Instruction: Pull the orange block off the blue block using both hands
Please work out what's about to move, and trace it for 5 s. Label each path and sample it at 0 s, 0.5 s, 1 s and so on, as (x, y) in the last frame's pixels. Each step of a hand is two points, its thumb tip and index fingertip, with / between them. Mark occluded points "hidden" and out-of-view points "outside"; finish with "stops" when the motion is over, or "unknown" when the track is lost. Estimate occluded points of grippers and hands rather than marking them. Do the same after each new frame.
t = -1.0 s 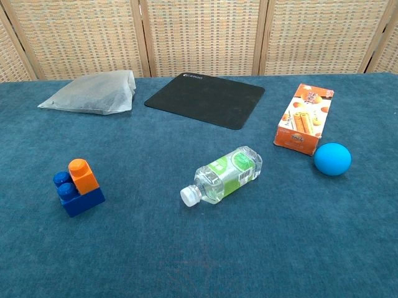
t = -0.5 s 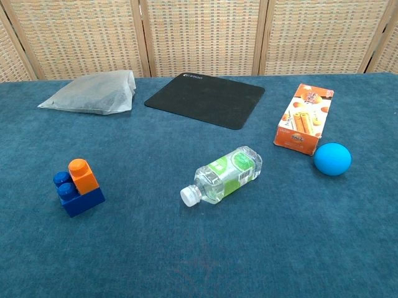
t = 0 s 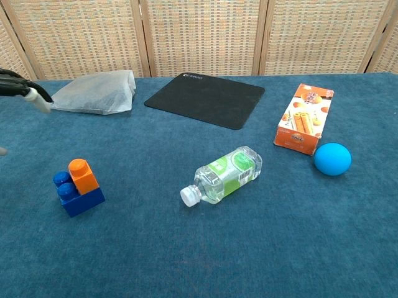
orange block: (83, 176) (83, 176) (88, 172) (76, 108) (76, 48) (144, 40) (192, 35) (200, 35) (174, 36) (105, 74) (96, 138)
blue block: (79, 194) (79, 194) (85, 192) (79, 133) (96, 67) (162, 34) (205, 27) (213, 25) (246, 9) (321, 62) (281, 103)
left robot hand: (6, 151)/(48, 111) (57, 181)/(98, 150) (77, 178)/(100, 160) (68, 118)/(83, 97) (71, 55)/(76, 38) (141, 32)/(142, 36) (183, 26)/(188, 32) (191, 24)/(195, 32) (169, 30)/(169, 36) (104, 74)/(103, 60) (76, 118)/(85, 70)
right robot hand: outside outside outside outside outside (360, 60)/(379, 0) (248, 52)/(249, 0) (210, 48)/(215, 0) (241, 17)/(244, 0) (322, 84)/(307, 47) (328, 96)/(299, 25)

